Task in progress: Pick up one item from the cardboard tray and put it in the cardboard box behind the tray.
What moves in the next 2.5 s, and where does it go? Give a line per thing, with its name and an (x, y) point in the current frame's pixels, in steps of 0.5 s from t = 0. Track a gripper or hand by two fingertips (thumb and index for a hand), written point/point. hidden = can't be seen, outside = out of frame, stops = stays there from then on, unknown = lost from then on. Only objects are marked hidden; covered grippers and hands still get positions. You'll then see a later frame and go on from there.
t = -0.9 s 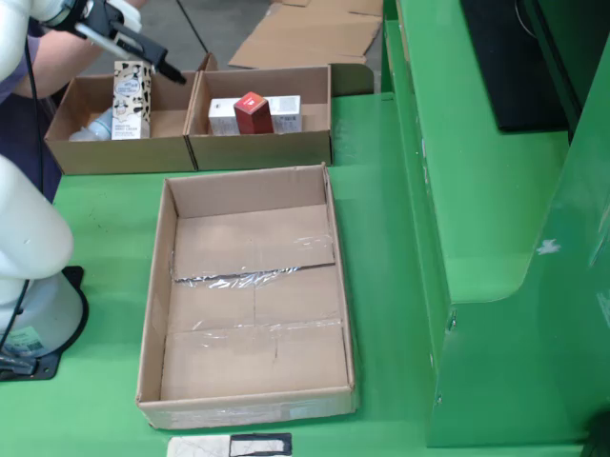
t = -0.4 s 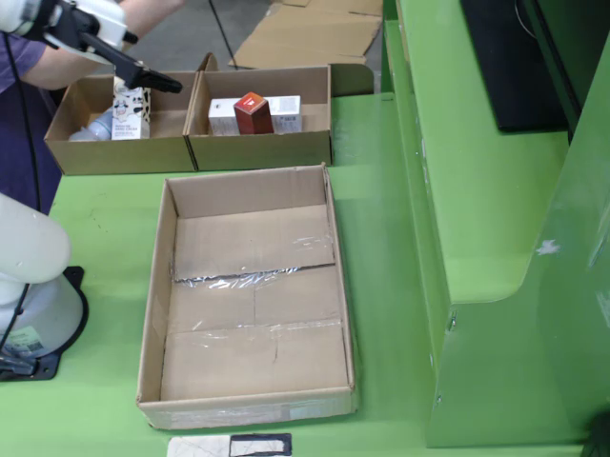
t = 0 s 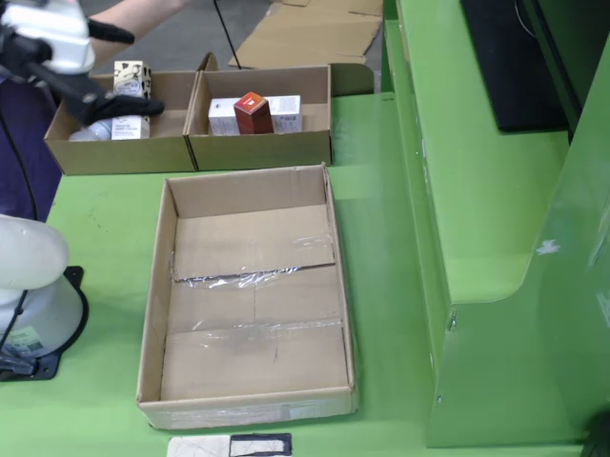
hand on the left: outside outside (151, 74)/(162, 117) (61, 87)/(89, 117) outside outside
hand on the right: outside outside (160, 72)/(211, 98) (136, 61)/(192, 61) outside outside
robot's right gripper: (137, 48)/(167, 109) (98, 101)/(107, 200) (52, 170)/(68, 300) (50, 210)/(66, 342) (54, 213)/(68, 343) (54, 212)/(68, 343)

